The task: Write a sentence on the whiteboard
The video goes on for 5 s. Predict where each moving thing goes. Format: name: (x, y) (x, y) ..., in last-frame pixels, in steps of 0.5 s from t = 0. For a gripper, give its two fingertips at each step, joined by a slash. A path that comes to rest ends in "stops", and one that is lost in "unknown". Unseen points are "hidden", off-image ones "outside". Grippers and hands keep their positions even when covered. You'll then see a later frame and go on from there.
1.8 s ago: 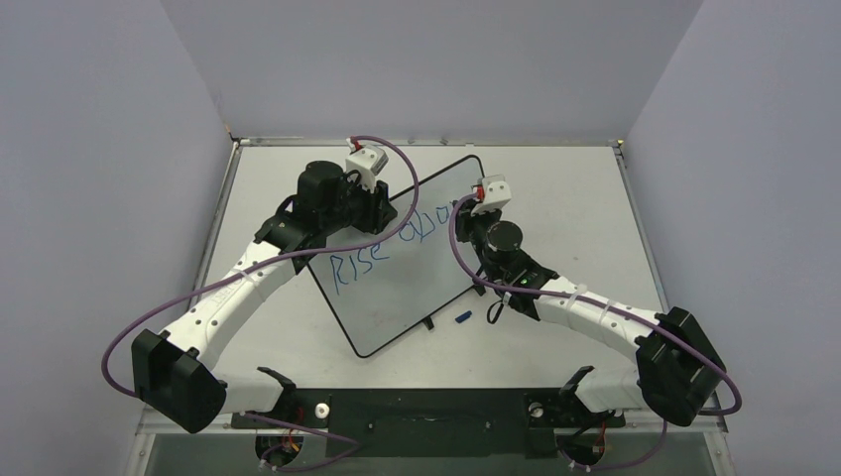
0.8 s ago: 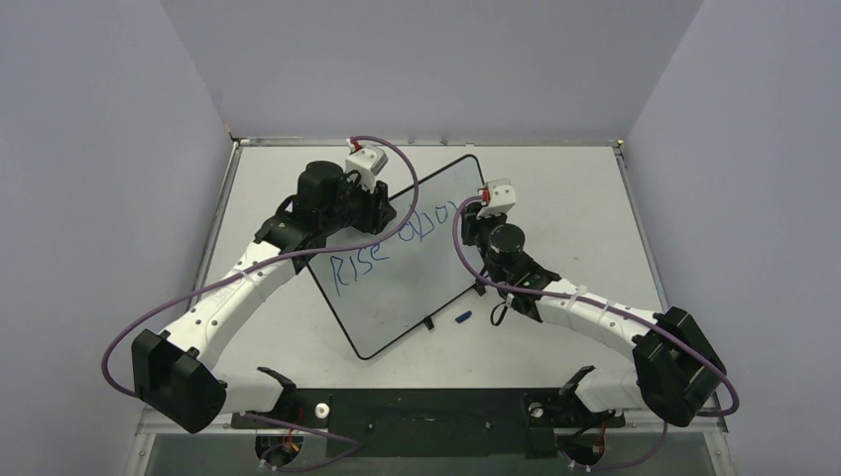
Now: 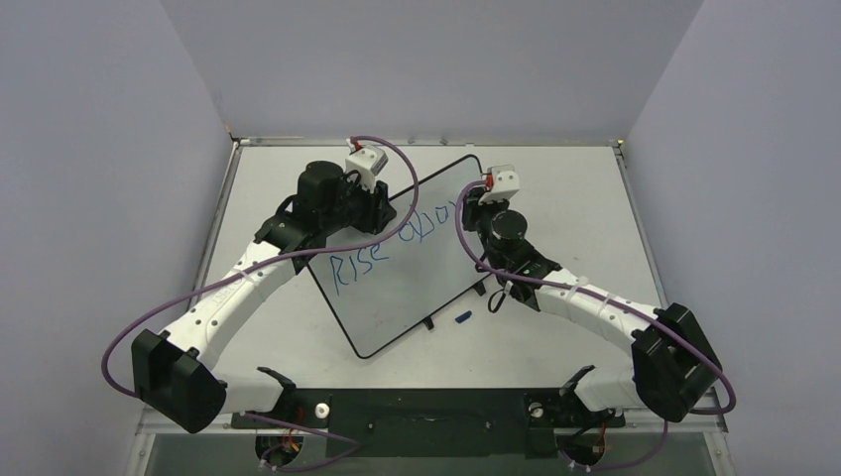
marker pen: (470, 204) (481, 205) (481, 207) (481, 207) (483, 205) (482, 201) (478, 203) (486, 207) (497, 207) (505, 209) (491, 233)
robot's right gripper: (464, 191)/(466, 191) (472, 194)/(473, 194) (472, 198)/(473, 197) (473, 199)/(475, 198) (479, 193)/(480, 193) (473, 190)/(474, 190) (470, 195)/(471, 195) (474, 201)/(476, 201) (488, 201)/(489, 201) (498, 195)/(500, 195) (481, 221)/(483, 220)

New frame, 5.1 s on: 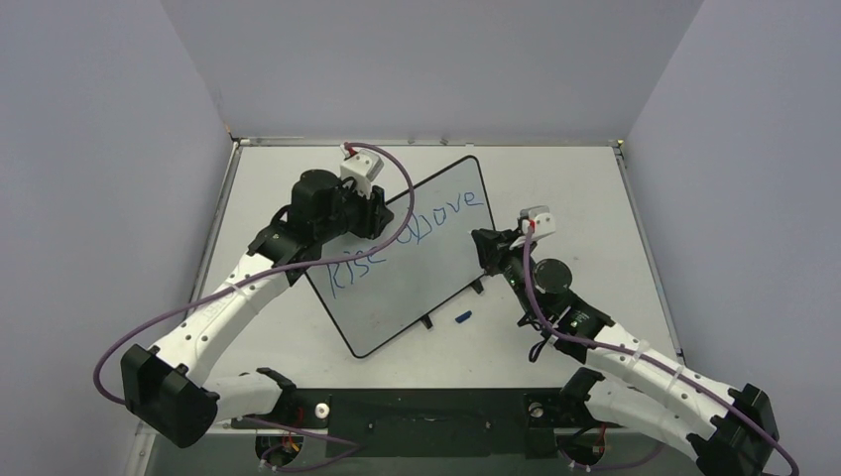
marker pen: (485, 242) (459, 267) (430, 291) (404, 313) (382, 324) (373, 322) (373, 326) (374, 337) (368, 337) (355, 322) (353, 320)
robot's right gripper: (474, 231)/(475, 231) (448, 260)/(450, 259) (414, 287)/(415, 286) (386, 313)/(387, 311) (365, 317)/(366, 316) (356, 312)/(357, 310) (357, 315)/(358, 314) (363, 329)/(364, 328) (358, 330)/(359, 329) (341, 310)/(342, 309) (348, 307)/(349, 306)

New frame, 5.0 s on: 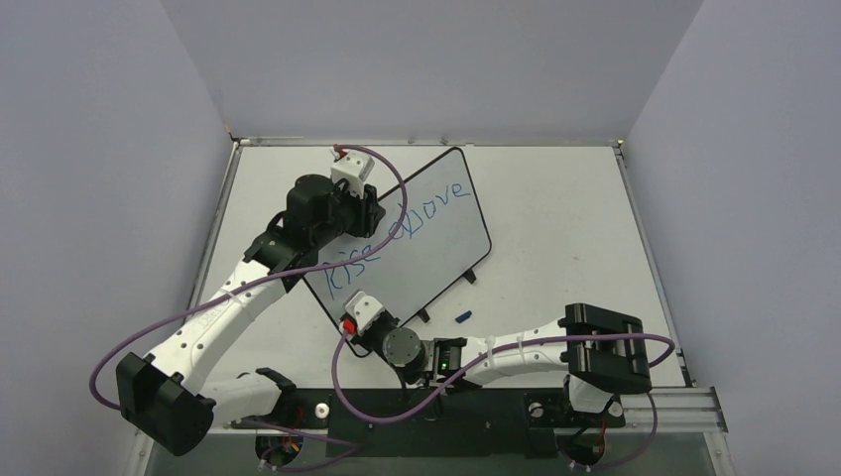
marker pen: (353, 320) (359, 317) (364, 314) (367, 311) (374, 304) (387, 295) (382, 292) (377, 292) (381, 298) (385, 304) (387, 307)
robot's right gripper: (349, 307)/(350, 306) (353, 304)/(354, 303) (360, 303)/(361, 302) (364, 297)/(365, 296) (373, 290)/(374, 289) (379, 282)/(381, 281) (372, 282)/(373, 281) (366, 284)/(368, 283) (369, 290)/(370, 289) (376, 299)/(377, 298) (381, 301)/(382, 300)

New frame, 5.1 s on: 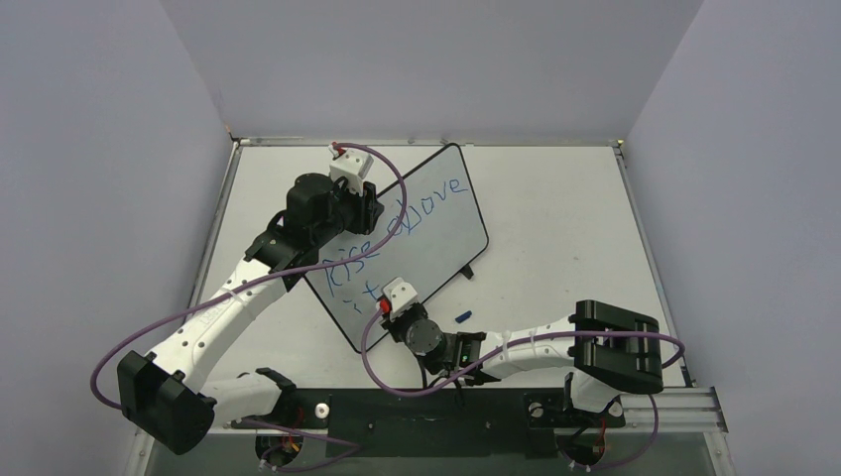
marker pen: (388, 308) (393, 304) (428, 277) (423, 273) (414, 272) (409, 271) (407, 274) (407, 279) (408, 281) (408, 275) (408, 269)
robot's right gripper: (382, 301)/(383, 300) (390, 294)/(391, 293) (419, 267)/(421, 267) (416, 264)/(417, 263) (406, 262)/(408, 261) (402, 262)/(403, 262) (396, 269)/(397, 268) (396, 271)/(398, 270) (404, 273)/(405, 272) (405, 258)/(406, 257) (403, 255)/(404, 255)

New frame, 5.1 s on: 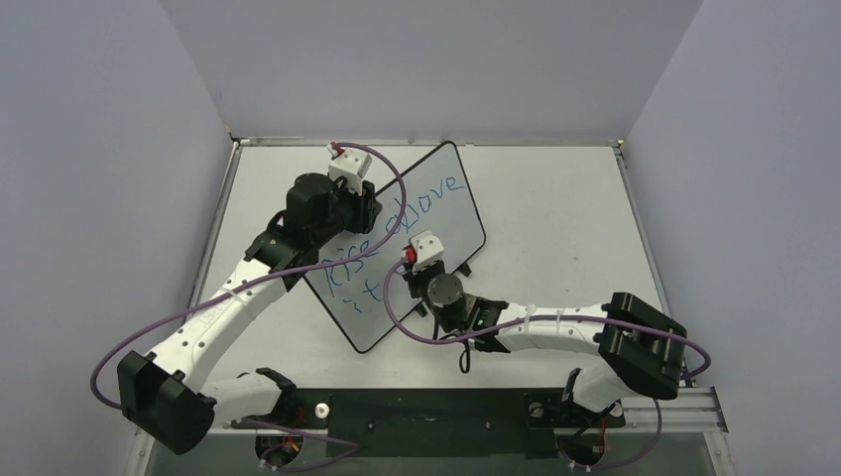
marker pen: (409, 267) (416, 273) (424, 262) (423, 255) (416, 252) (413, 252) (414, 256) (417, 261) (421, 266) stops
robot's right gripper: (404, 257)/(405, 257) (414, 268)/(415, 267) (419, 253)/(421, 252) (418, 242)/(419, 241) (407, 244)/(409, 244) (406, 243)/(407, 242) (407, 246)/(409, 246) (410, 252)/(411, 252) (414, 263)/(416, 262) stops

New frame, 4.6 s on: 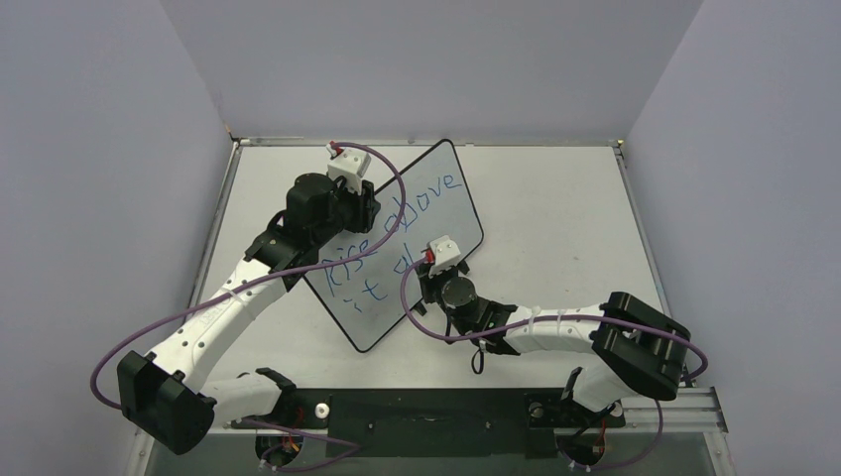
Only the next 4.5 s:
marker pen: (422, 268) (421, 266) (431, 260) (434, 245) (427, 242) (420, 240) (419, 241) (422, 246) (426, 253) (428, 257)
robot's right gripper: (417, 266)/(419, 265) (417, 263)/(418, 262) (423, 252)/(424, 252) (427, 235)/(429, 235) (418, 232)/(420, 231) (413, 233)/(414, 232) (412, 233)/(413, 232) (417, 241)/(418, 241) (421, 250)/(422, 250) (423, 255)/(424, 254)

